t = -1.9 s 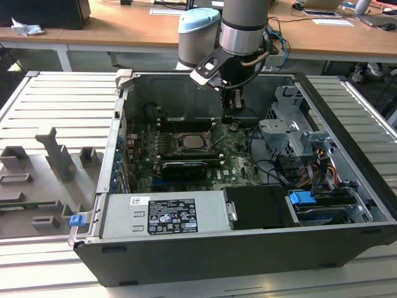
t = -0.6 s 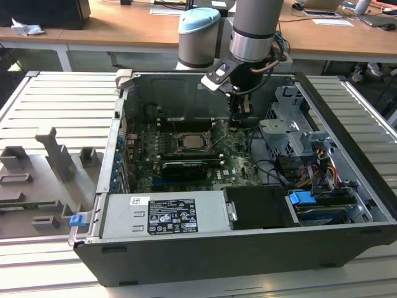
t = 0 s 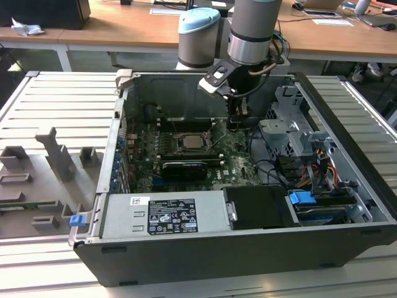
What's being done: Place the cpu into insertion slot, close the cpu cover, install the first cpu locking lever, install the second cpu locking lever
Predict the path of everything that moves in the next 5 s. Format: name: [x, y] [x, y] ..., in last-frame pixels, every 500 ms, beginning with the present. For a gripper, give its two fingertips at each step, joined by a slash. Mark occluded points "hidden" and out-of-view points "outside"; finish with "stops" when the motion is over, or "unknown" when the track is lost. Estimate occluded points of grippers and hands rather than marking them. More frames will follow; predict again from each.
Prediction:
gripper: [231, 129]/[231, 129] [229, 129]/[229, 129] [227, 129]/[227, 129] [227, 129]/[227, 129] [226, 129]/[226, 129] [226, 129]/[226, 129] [225, 129]/[225, 129] stops

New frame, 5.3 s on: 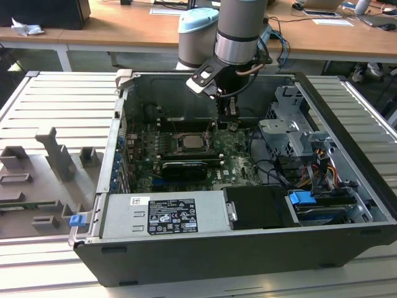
metal cpu cover: [210, 133] [210, 133] [209, 133] [208, 133] [208, 133] [207, 133] [197, 139] [194, 142] stops
gripper: [222, 130]/[222, 129] [220, 130]/[220, 129] [219, 130]/[219, 129] [218, 130]/[218, 129] [217, 130]/[217, 129] [216, 130]/[216, 129] [215, 130]/[215, 130] [213, 130]/[213, 130] [209, 130]/[209, 130] [200, 131]/[200, 131] [196, 131]/[196, 131]

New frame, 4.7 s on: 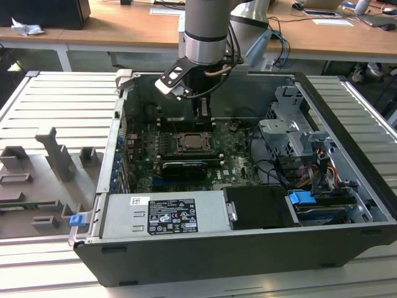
gripper: [198, 131]/[198, 131] [194, 131]/[194, 131] [192, 131]/[192, 131] [191, 130]/[191, 130] [191, 129]/[191, 129] [192, 122]/[192, 122] stops

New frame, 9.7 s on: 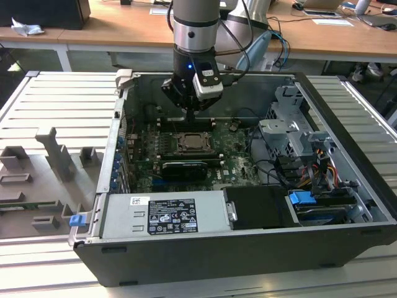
gripper: [191, 123]/[191, 123] [191, 125]/[191, 125] [191, 125]/[190, 125] [191, 125]/[190, 125] [190, 125]/[190, 125] [188, 125]/[188, 125] [186, 125]/[186, 125] [185, 125]/[185, 125] [183, 125]/[183, 125] [178, 125]/[178, 126] [174, 126]/[174, 126]

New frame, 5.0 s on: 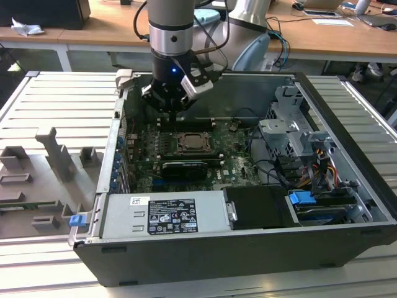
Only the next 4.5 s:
gripper: [174, 126]/[174, 126] [167, 126]/[167, 126] [165, 127]/[164, 127] [163, 125]/[163, 125] [164, 123]/[163, 123] [165, 122]/[165, 122] [170, 121]/[170, 121] stops

